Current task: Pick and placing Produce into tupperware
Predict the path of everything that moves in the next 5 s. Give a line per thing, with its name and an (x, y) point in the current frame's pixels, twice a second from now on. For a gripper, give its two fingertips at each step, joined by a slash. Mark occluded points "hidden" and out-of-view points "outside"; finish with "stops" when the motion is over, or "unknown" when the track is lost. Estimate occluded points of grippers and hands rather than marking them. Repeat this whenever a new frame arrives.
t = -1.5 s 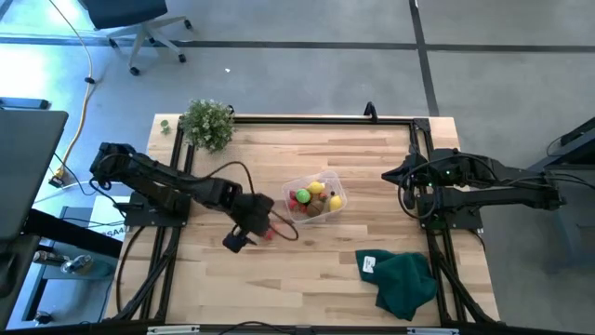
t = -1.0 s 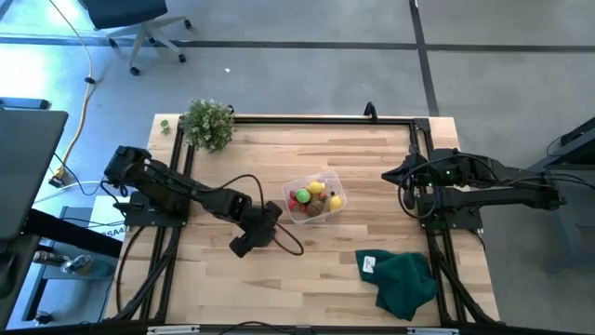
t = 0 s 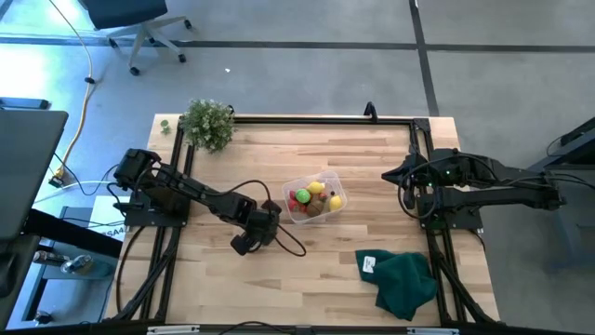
robot's left gripper: (271, 230)/(262, 240) (270, 232)/(263, 242) (270, 233)/(264, 242) (269, 235)/(264, 243) (270, 236)/(265, 245) (271, 235)/(265, 247) (273, 236)/(268, 247) (270, 236)/(267, 245) (273, 239)/(270, 247) (305, 218)/(302, 227) (313, 205)/(310, 213)

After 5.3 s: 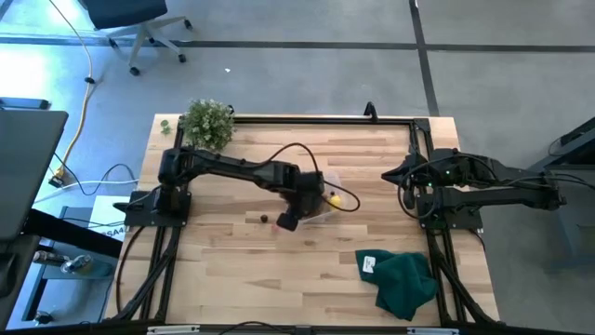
robot's left gripper: (309, 208)/(305, 216) (308, 207)/(305, 215) (309, 205)/(303, 216) (311, 198)/(305, 209) (306, 191)/(300, 201) (305, 187)/(300, 197) (316, 198)/(310, 209) (308, 205)/(302, 216) (288, 201)/(284, 213) (268, 209)/(264, 219) (263, 210)/(261, 220)

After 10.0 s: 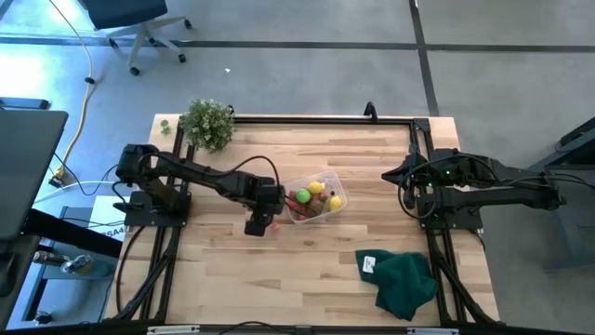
robot's left gripper: (270, 207)/(267, 219) (270, 208)/(269, 220) (272, 211)/(270, 222) (271, 212)/(270, 223) (271, 215)/(270, 221) (273, 211)/(272, 218) (307, 197)/(305, 205) (305, 206)/(303, 213) (305, 207)/(302, 215) (298, 204)/(293, 214) (276, 201)/(273, 210)

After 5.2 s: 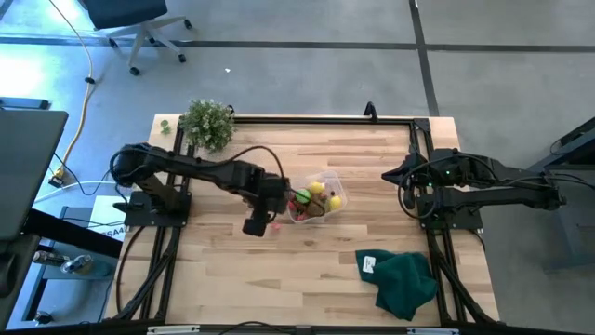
robot's left gripper: (272, 209)/(270, 217) (274, 221)/(272, 229) (274, 219)/(271, 232) (276, 220)/(273, 234) (277, 222)/(276, 231) (277, 225)/(276, 230) (284, 230)/(283, 234) (314, 195)/(313, 200) (328, 186)/(327, 190) stops

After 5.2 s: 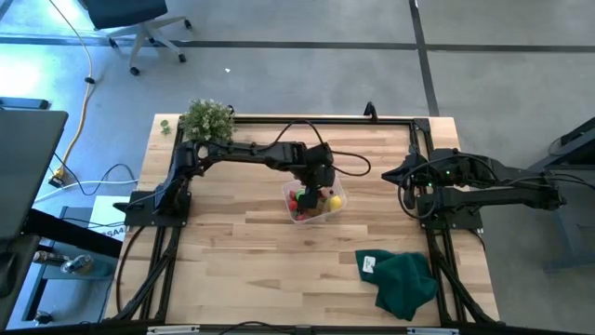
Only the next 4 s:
robot's left gripper: (326, 189)/(324, 198) (312, 181)/(310, 187) (280, 156)/(280, 156) (264, 170)/(264, 170) (239, 168)/(239, 168) (222, 169)/(222, 169) (217, 170)/(217, 171) (209, 172)/(209, 172) (219, 177)/(219, 177)
robot's right gripper: (381, 177)/(381, 176) (381, 177)/(381, 176) (381, 176)/(381, 175) (381, 176)/(381, 175) (381, 177)/(381, 176) (378, 165)/(378, 165) (397, 156)/(396, 155) (442, 142)/(441, 142) (414, 152)/(414, 151)

